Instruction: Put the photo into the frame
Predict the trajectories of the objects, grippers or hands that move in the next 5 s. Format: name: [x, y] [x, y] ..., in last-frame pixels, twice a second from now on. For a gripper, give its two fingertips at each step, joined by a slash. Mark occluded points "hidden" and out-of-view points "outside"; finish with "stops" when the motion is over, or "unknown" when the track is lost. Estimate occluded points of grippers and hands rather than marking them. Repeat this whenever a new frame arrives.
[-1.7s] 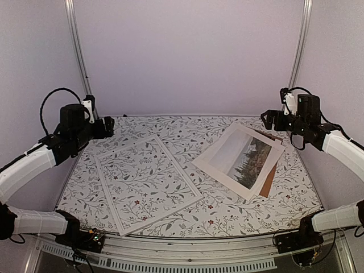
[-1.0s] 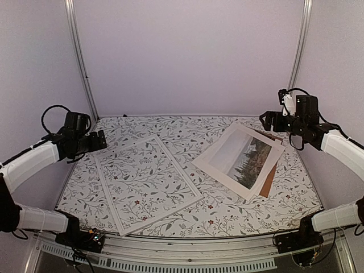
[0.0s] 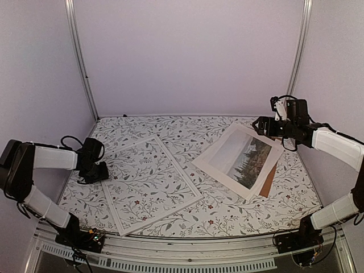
white picture frame: [144, 176] [145, 168] [145, 162] stops
robot's left gripper: [98, 178]/[106, 176] [108, 157]/[113, 157] [112, 144]/[119, 145] [108, 123]/[125, 123] [170, 128]/[184, 130] [194, 147]/[206, 149] [195, 153]/[206, 153] [198, 158]/[206, 157] [196, 163]/[204, 161] [194, 166]/[201, 164] [193, 165]/[200, 164]
robot's right gripper: [253, 125]/[270, 126] [252, 126]/[269, 127] [253, 137]/[270, 140] [272, 148]/[288, 157] [279, 151]/[291, 163] [276, 153]/[286, 164] [276, 150]/[284, 163] [274, 151]/[280, 161] [273, 152]/[277, 160] [271, 150]/[275, 157] [269, 149]/[271, 155]

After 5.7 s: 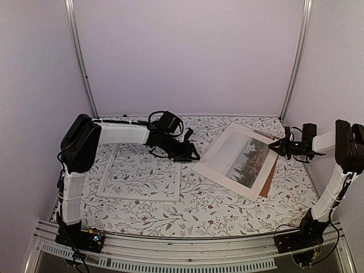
clear plastic sheet: [234, 155] [234, 145] [225, 131] [224, 122] [225, 119] [226, 117] [227, 114] [224, 114] [220, 115] [218, 116] [215, 117]
robot's left gripper: [191, 161]/[199, 159] [188, 145]/[199, 146] [182, 129]/[191, 130] [187, 127]/[195, 130] [188, 130]/[195, 133] [193, 130]/[198, 132] [202, 124]/[205, 127] [197, 132]/[198, 133] [192, 124]/[192, 124] [189, 125]/[189, 125] [188, 126]/[188, 126]
robot's right gripper: [269, 146]/[269, 146] [271, 128]/[271, 128] [260, 117]/[260, 117] [255, 106]/[255, 106] [257, 98]/[257, 98] [258, 96]/[258, 96] [259, 95]/[259, 95] [260, 94]/[260, 94] [259, 104]/[259, 104] [258, 108]/[258, 108] [259, 108]/[258, 108]

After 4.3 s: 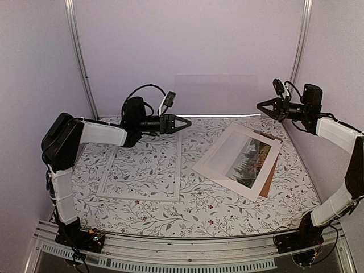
white picture frame: [143, 162] [143, 162] [143, 162] [143, 162] [143, 162] [143, 162] [143, 162] [145, 161] [151, 162] [163, 166] [166, 167]
clear plastic sheet: [218, 116] [216, 117] [214, 118] [188, 139] [163, 154] [148, 140] [126, 116] [118, 103] [121, 101] [125, 101] [128, 102]
white mat border: [239, 158] [239, 158] [239, 158] [239, 158] [239, 158] [239, 158] [239, 158] [239, 158] [240, 158] [245, 157] [247, 157]
robot's left gripper: [190, 123]/[190, 123] [188, 125]/[188, 125] [185, 121]/[185, 121] [169, 125]/[169, 125] [151, 148]/[151, 148] [135, 134]/[135, 134] [111, 118]/[111, 118] [101, 106]/[101, 106] [105, 104]/[105, 104] [110, 105]/[110, 105] [115, 104]/[115, 104]
robot's right gripper: [258, 107]/[258, 107] [259, 108]/[259, 108] [258, 111]/[258, 113] [256, 118]/[259, 123] [243, 129]/[248, 133] [221, 140]/[231, 144] [183, 152]/[195, 152] [175, 163]/[187, 162] [185, 163]/[192, 162] [201, 169]/[206, 168] [204, 165]/[216, 164]

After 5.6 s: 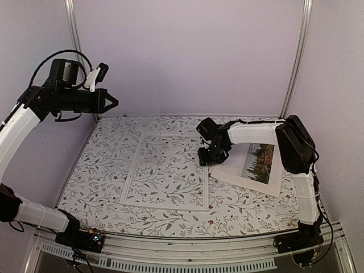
clear plastic sheet: [132, 102] [133, 103] [134, 104] [135, 106] [139, 109] [160, 115] [171, 141] [171, 168] [172, 166] stops
robot's left gripper: [117, 103]/[117, 103] [118, 104]/[118, 104] [119, 105]/[119, 105] [119, 107]/[119, 107] [121, 107]/[121, 107] [135, 102]/[135, 102] [150, 144]/[150, 144] [146, 161]/[146, 161] [144, 156]/[144, 156] [146, 151]/[146, 151] [150, 146]/[150, 146]
robot's right gripper: [202, 164]/[212, 162] [204, 163]/[211, 162] [204, 162]/[210, 162] [205, 161]/[209, 161] [202, 158]/[213, 159] [226, 135]/[238, 138] [241, 132]/[252, 135] [240, 136]/[251, 139] [239, 138]/[250, 141] [238, 140]/[249, 143] [237, 141]/[248, 144]

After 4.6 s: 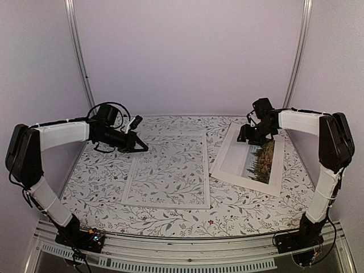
robot's right gripper: [238, 140]/[249, 143] [237, 141]/[248, 143] [237, 141]/[248, 143] [235, 141]/[245, 143] [232, 144]/[243, 147] [231, 145]/[242, 147] [231, 146]/[242, 148] stops

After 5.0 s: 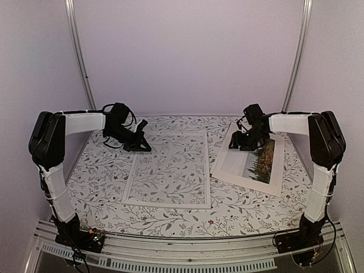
robot's right gripper: [229, 148]/[240, 149] [229, 148]/[240, 150] [229, 149]/[239, 151] [228, 149]/[239, 151] [228, 150]/[239, 151] [228, 151]/[238, 152] [227, 150]/[238, 152] [227, 150]/[237, 152] [226, 150]/[237, 152] [207, 148]/[218, 148] [181, 154]/[191, 153]

